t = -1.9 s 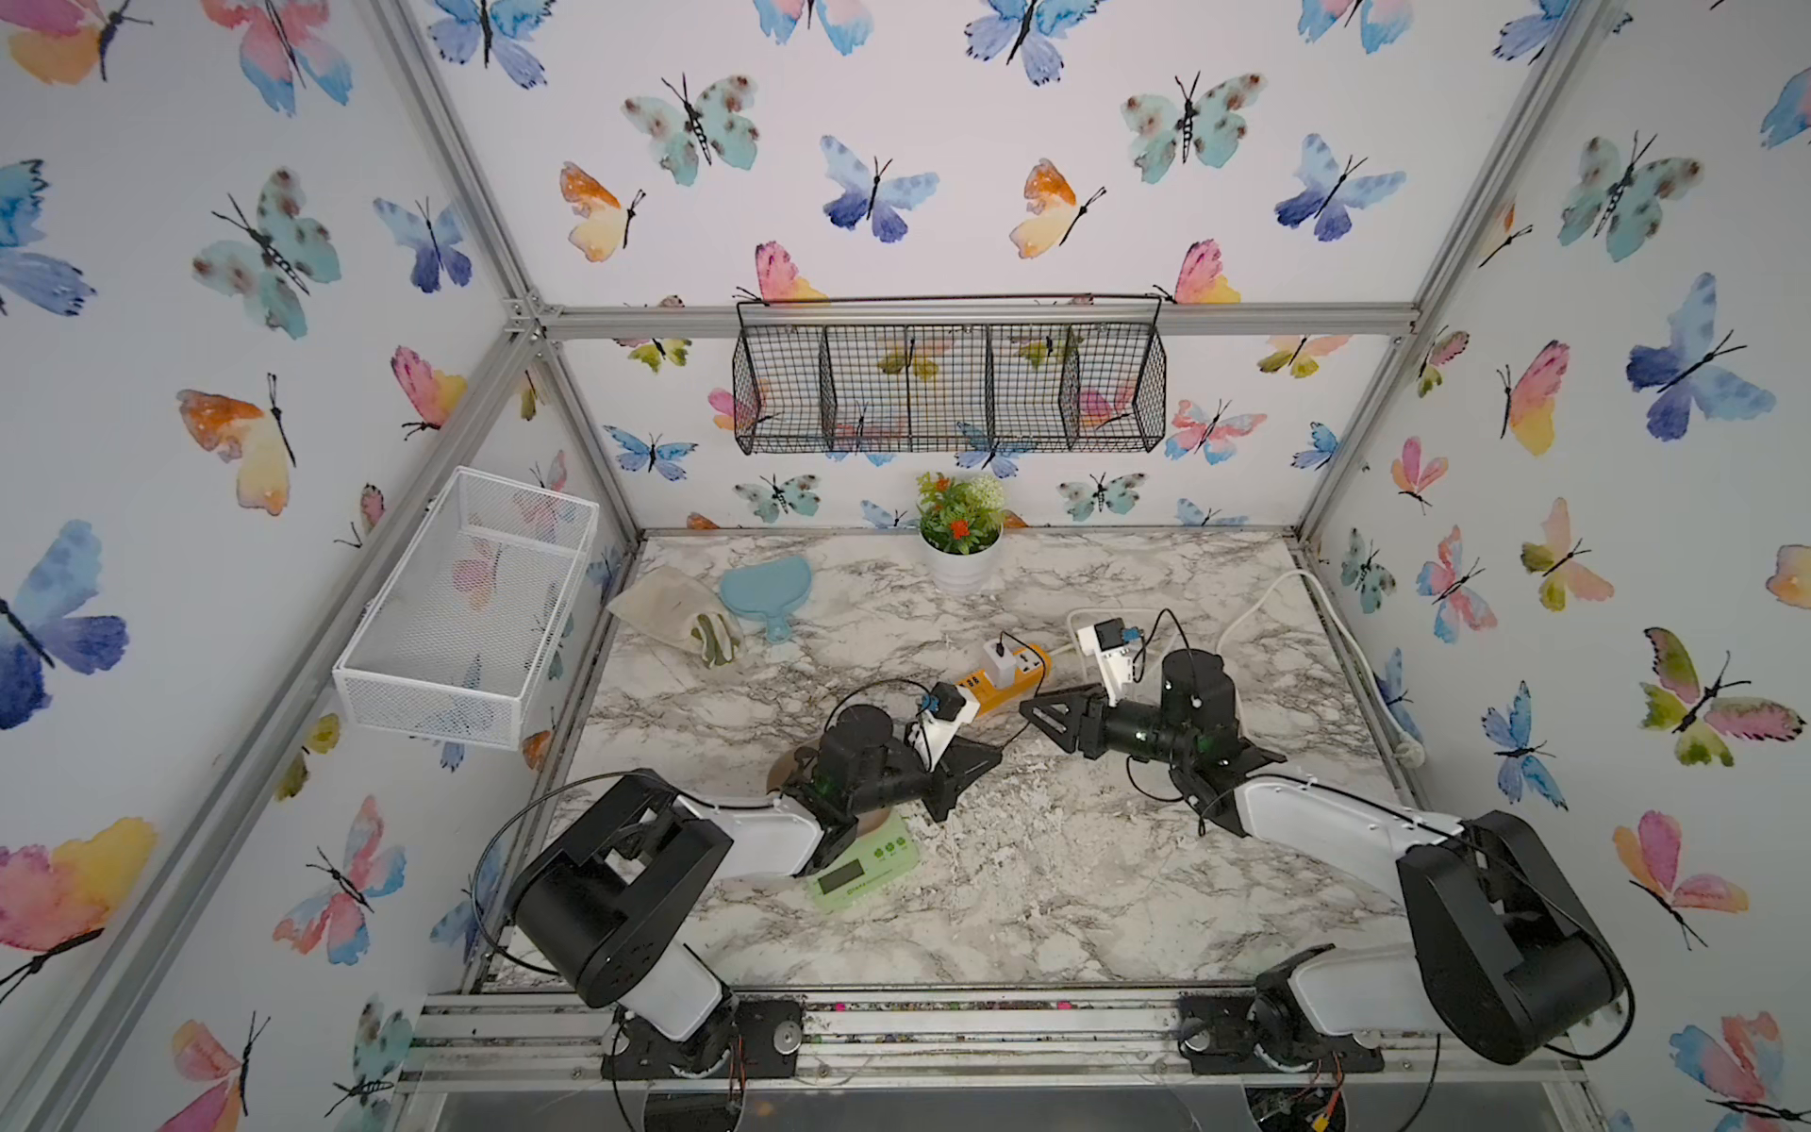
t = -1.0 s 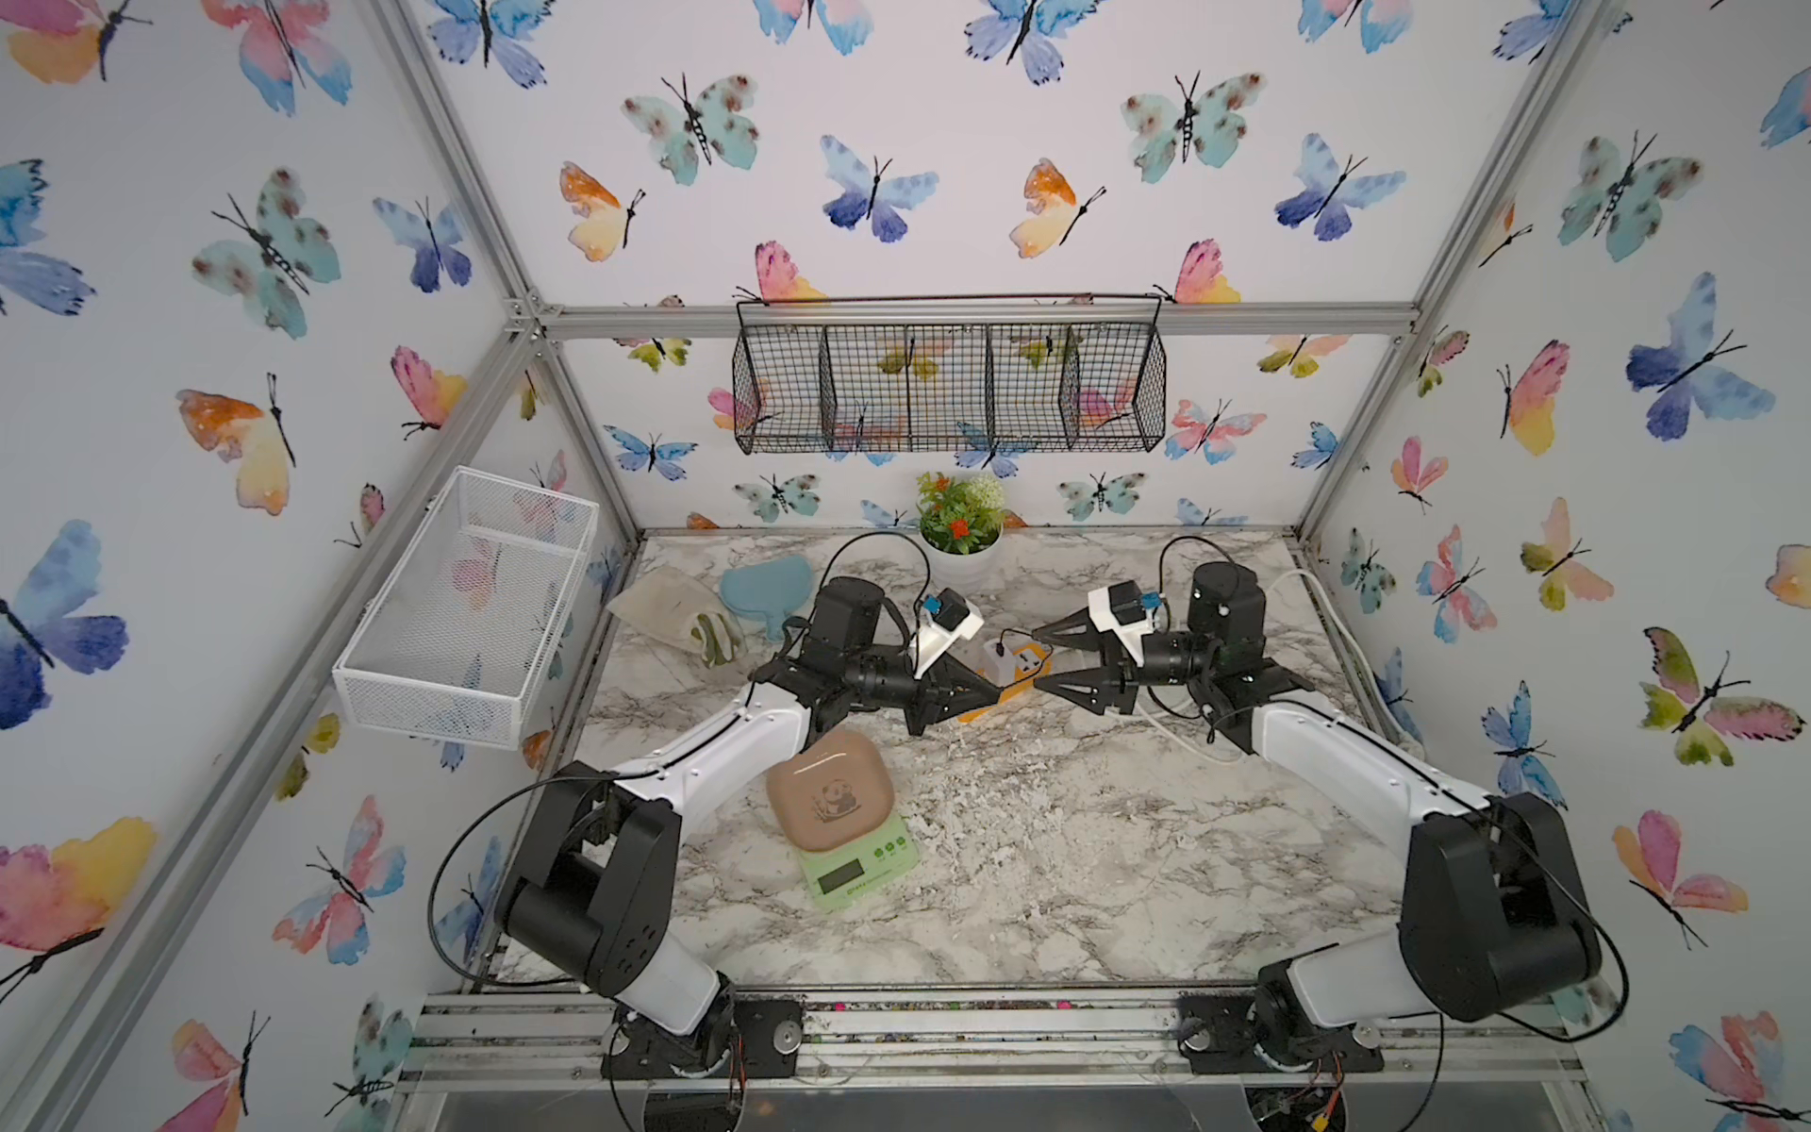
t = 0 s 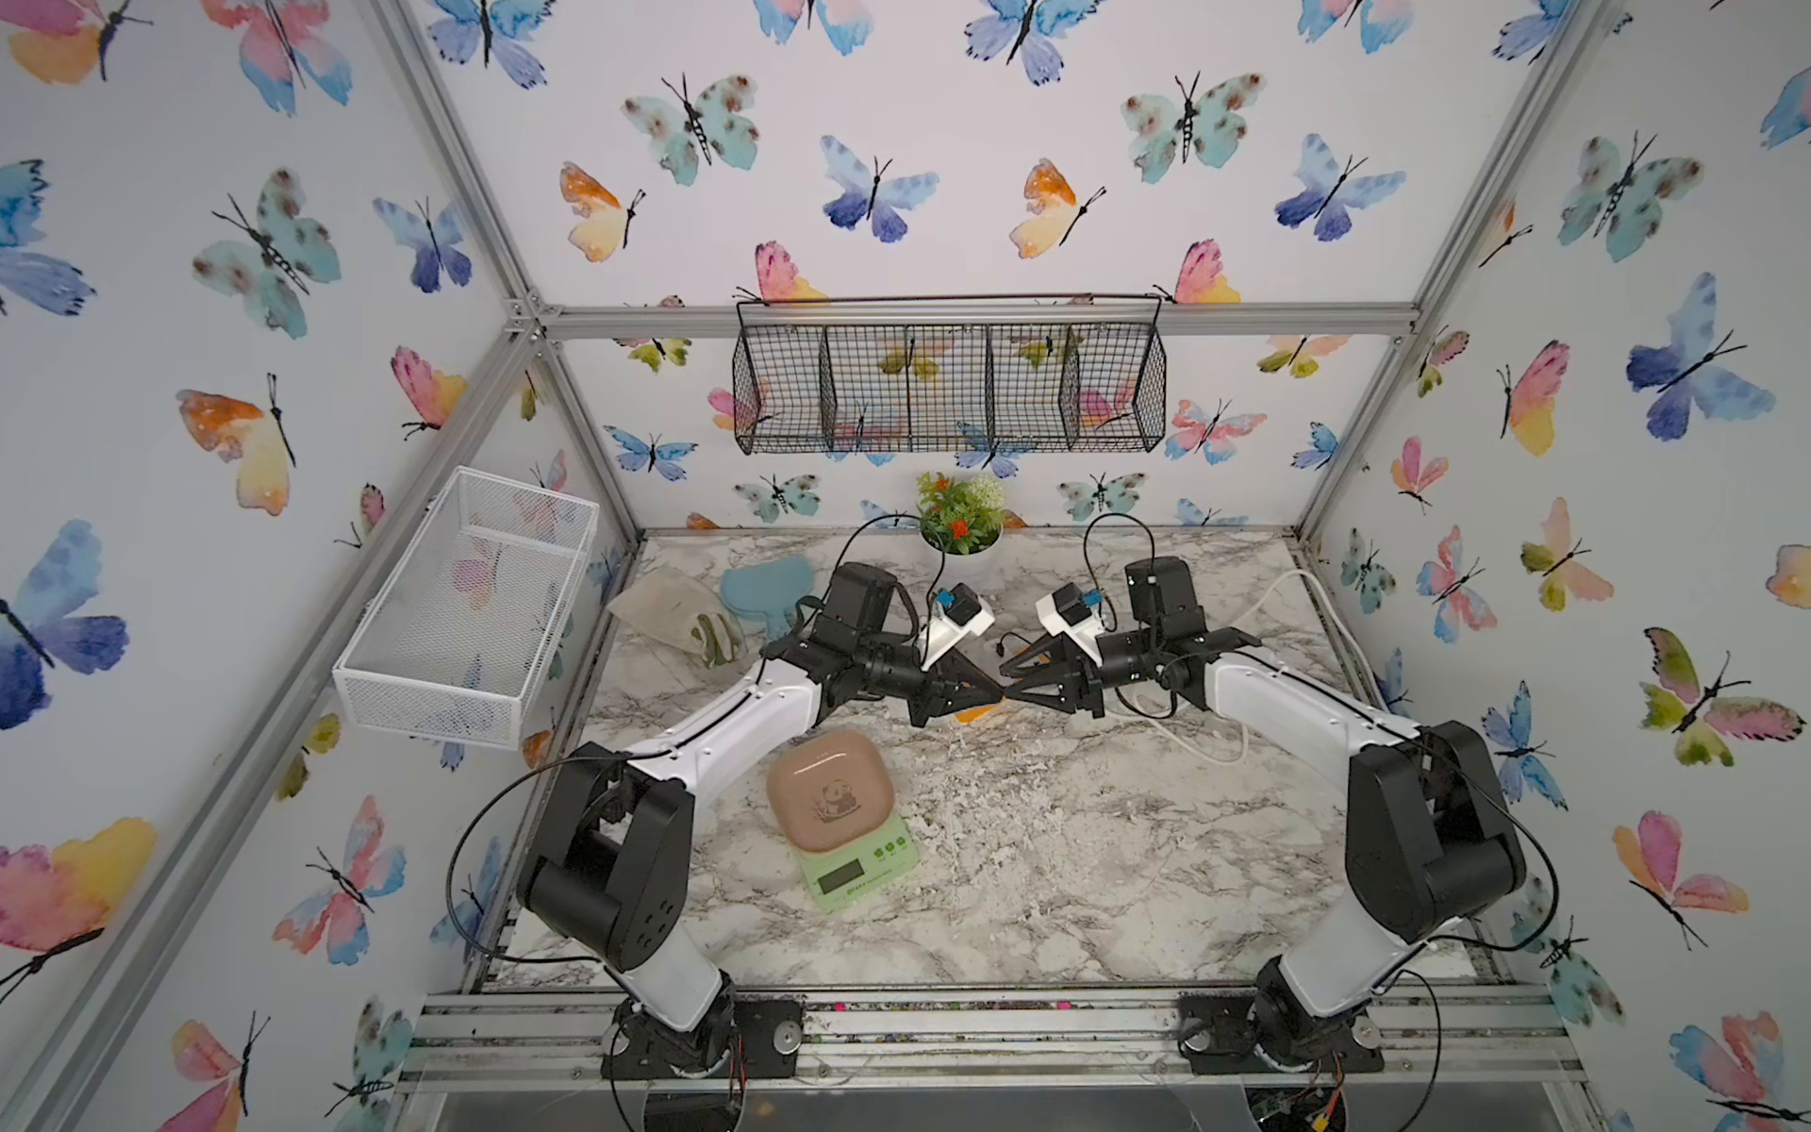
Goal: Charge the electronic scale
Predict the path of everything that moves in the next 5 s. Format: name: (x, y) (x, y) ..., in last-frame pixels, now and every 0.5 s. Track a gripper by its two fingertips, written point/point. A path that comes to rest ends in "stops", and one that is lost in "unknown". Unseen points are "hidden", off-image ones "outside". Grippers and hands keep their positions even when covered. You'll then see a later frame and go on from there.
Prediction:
green electronic scale with tan tray: (843, 818) (843, 818) (843, 818) (843, 818) (843, 818) (843, 818) (843, 818) (857, 790) (881, 739) (909, 698) (920, 672)
left gripper: (1007, 693)/(1005, 688) (1007, 693)/(1005, 688) (1007, 693)/(1005, 688) (1005, 702)/(995, 670) (954, 682)/(923, 668) (846, 753)/(812, 727) (815, 792)/(806, 761) (825, 780)/(815, 755) (843, 729)/(834, 711) (867, 675)/(865, 662) (876, 644)/(876, 633)

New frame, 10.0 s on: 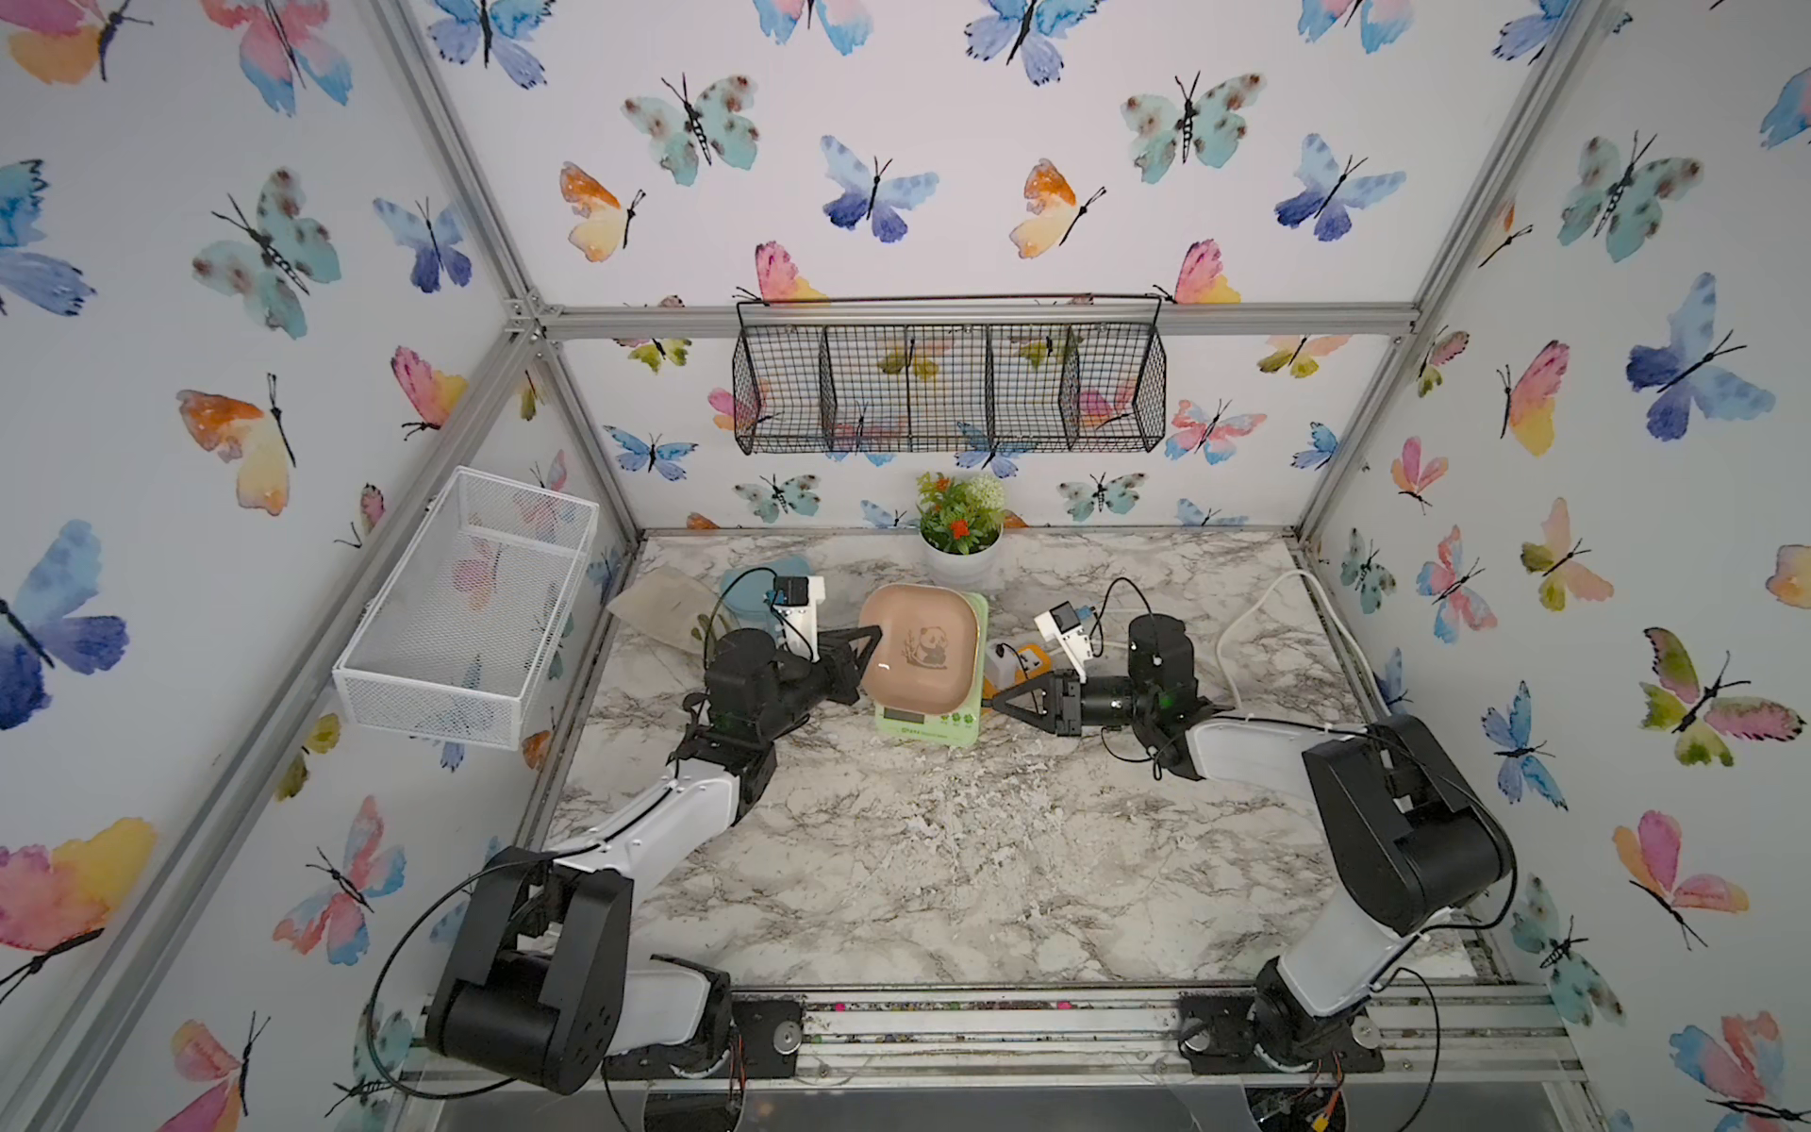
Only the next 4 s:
green electronic scale with tan tray: (923, 665) (918, 682) (907, 707) (898, 724) stops
left gripper: (880, 637)/(880, 625) (876, 658)/(876, 647) (865, 686)/(865, 673) (854, 706)/(850, 691) (852, 709)/(845, 691) (861, 685)/(836, 665) (782, 681)/(724, 687) (730, 698)/(653, 715) (740, 695)/(662, 712)
right gripper: (988, 705)/(988, 699) (994, 705)/(1005, 686) (1007, 693)/(1031, 671) (1021, 685)/(1055, 663) (1036, 679)/(1073, 656) (1057, 667)/(1107, 649) (1135, 669)/(1203, 667) (1195, 678)/(1274, 689) (1186, 683)/(1265, 694)

